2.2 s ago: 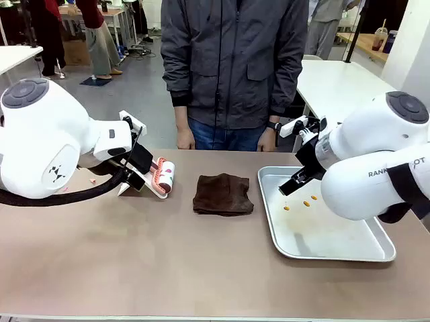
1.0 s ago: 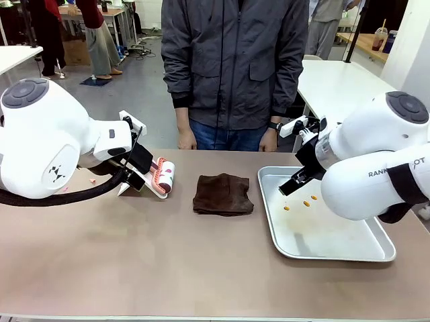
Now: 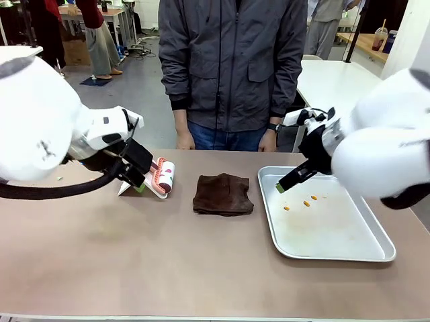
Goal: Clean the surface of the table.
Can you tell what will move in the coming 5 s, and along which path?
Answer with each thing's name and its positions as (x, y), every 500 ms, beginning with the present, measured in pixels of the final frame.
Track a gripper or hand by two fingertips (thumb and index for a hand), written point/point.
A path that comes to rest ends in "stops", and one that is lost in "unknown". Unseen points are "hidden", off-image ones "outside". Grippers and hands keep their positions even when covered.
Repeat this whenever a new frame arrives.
robot's left gripper: (141, 190)/(116, 178) (113, 153)/(92, 157) (15, 99)/(16, 127) (4, 96)/(7, 126) (5, 95)/(8, 124) (43, 102)/(38, 123) (101, 122)/(86, 133) (121, 136)/(102, 146) (127, 136)/(108, 147) (128, 136)/(108, 147) (127, 141)/(104, 154)
robot's right gripper: (302, 176)/(279, 188) (335, 162)/(315, 154) (413, 141)/(416, 109) outside outside (418, 124)/(406, 99) (340, 142)/(313, 131) (282, 175)/(253, 167) (273, 181)/(242, 172) (272, 181)/(242, 172) (264, 183)/(234, 177)

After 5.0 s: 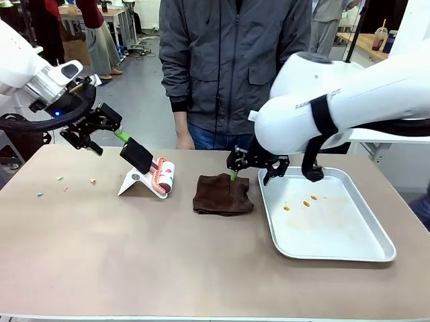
pink lint roller with black handle: (150, 166) (150, 166) (150, 166) (150, 166) (150, 166) (150, 166) (150, 166) (151, 166) (151, 165) (151, 158) (140, 144)
brown cloth: (223, 195) (223, 195) (223, 195) (223, 195) (223, 195) (223, 195) (222, 196) (222, 196) (222, 197) (224, 194) (233, 184)
robot's left gripper: (127, 141)/(104, 154) (133, 139)/(110, 152) (143, 145)/(121, 159) (150, 149)/(128, 162) (148, 152)/(125, 164) (148, 152)/(125, 163) (145, 157)/(133, 163) (143, 159)/(138, 162) (144, 159)/(139, 161) (143, 152)/(138, 155) (135, 137)/(131, 141)
robot's right gripper: (264, 183)/(234, 177) (250, 185)/(220, 182) (245, 187)/(217, 185) (249, 190)/(221, 188) (251, 192)/(223, 190) (249, 193)/(221, 191) (242, 194)/(222, 191) (234, 193)/(227, 192) (232, 193)/(229, 192) (233, 188)/(230, 187) (231, 169)/(228, 167)

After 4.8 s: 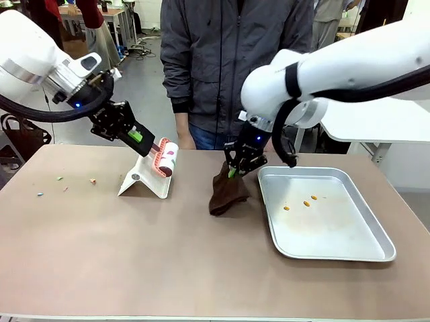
pink lint roller with black handle: (150, 147) (125, 139) (74, 133) (21, 132) (3, 130) stops
brown cloth: (228, 190) (240, 175) (292, 158) (351, 145) (383, 149) (387, 150) stops
hand on the left: (195, 154)/(190, 162) (194, 153)/(190, 161) (193, 153)/(189, 161) (192, 152)/(187, 160) (191, 152)/(186, 160) (191, 152)/(186, 160) (175, 144)/(168, 152) (156, 134)/(146, 143) (137, 123)/(123, 133) (127, 136)/(103, 144) (126, 139)/(101, 146)
robot's left gripper: (141, 141)/(136, 144) (114, 134)/(111, 139) (51, 120)/(52, 128) outside outside stops
robot's right gripper: (233, 177)/(230, 176) (238, 162)/(236, 160) (288, 147)/(287, 143) (357, 134)/(357, 129) (399, 139)/(401, 135) stops

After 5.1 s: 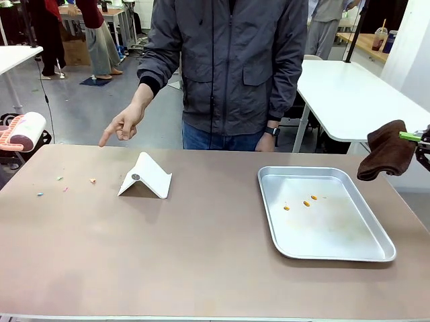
pink lint roller with black handle: (3, 131) (1, 134) (0, 154) (1, 177) (7, 187) (11, 187) (21, 185) (35, 182) (53, 178) (69, 174) (76, 168)
green paper scrap: (60, 178) (60, 178) (60, 178) (60, 178) (60, 178) (60, 178) (60, 178) hidden hidden hidden (101, 156)
hand on the left: (126, 139)/(101, 146) (126, 139)/(102, 147) (126, 140)/(102, 148) (124, 141)/(100, 149) (122, 142)/(98, 151) (123, 142)/(100, 151) (142, 140)/(126, 150) (173, 153)/(168, 161) (167, 154)/(163, 162) (171, 154)/(166, 162) (182, 153)/(176, 161)
hand on the right: (256, 154)/(260, 163) (257, 154)/(261, 163) (256, 154)/(260, 163) (255, 154)/(259, 163) (253, 154)/(257, 163) (250, 154)/(254, 163) (246, 154)/(250, 163) (248, 154)/(252, 163) (251, 157)/(255, 165) (252, 157)/(256, 165) (256, 156)/(259, 164)
robot's left gripper: outside outside outside outside outside outside outside (12, 180)/(9, 186) (36, 176)/(33, 182) (57, 172)/(54, 178) (65, 163)/(62, 168)

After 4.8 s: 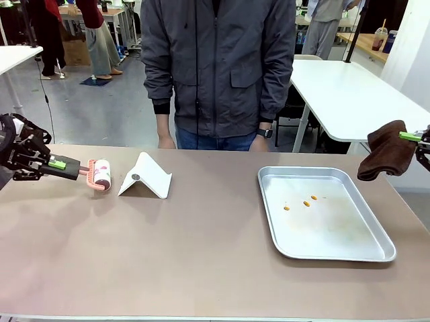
pink lint roller with black handle: (78, 171) (74, 162) (36, 134) (18, 132) (4, 130) stops
brown cloth: (387, 150) (387, 150) (387, 150) (387, 150) (387, 150) (387, 150) (387, 150) (385, 151) (376, 157) (360, 167) (346, 180)
green paper scrap: (103, 160) (99, 150) (61, 117) (35, 110) (15, 105) (17, 105) stops
hand on the left: (175, 153)/(169, 161) (192, 153)/(187, 161) (202, 153)/(197, 161) (196, 153)/(191, 161) (191, 154)/(187, 162) stops
hand on the right: (250, 156)/(254, 164) (264, 156)/(267, 164) (273, 158)/(276, 166) (268, 157)/(272, 165) (264, 157)/(268, 165) (263, 156)/(266, 164) stops
robot's left gripper: (65, 168)/(62, 173) (59, 160)/(57, 166) (6, 134)/(8, 142) outside outside outside stops
robot's right gripper: (397, 141)/(399, 136) (397, 141)/(399, 136) (397, 141)/(399, 136) (397, 141)/(399, 137) (397, 141)/(399, 137) (397, 141)/(399, 137) (397, 141)/(399, 137) (397, 141)/(399, 137) (397, 141)/(398, 137) (357, 157)/(356, 153) (349, 173)/(347, 171)

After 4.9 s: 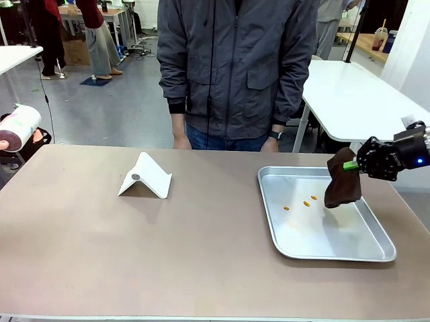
brown cloth: (343, 178) (357, 187) (343, 191) (325, 198) (308, 204) (295, 208) (296, 206) (308, 197) (320, 188) (347, 169) (365, 165)
robot's right gripper: (347, 171)/(345, 168) (359, 178)/(356, 176) (342, 184)/(340, 182) (321, 193)/(319, 191) (302, 200)/(300, 197) (283, 207)/(281, 205) (285, 206)/(283, 204) (310, 191)/(308, 188) (324, 180)/(323, 177) (354, 157)/(354, 153) (394, 146)/(396, 141)

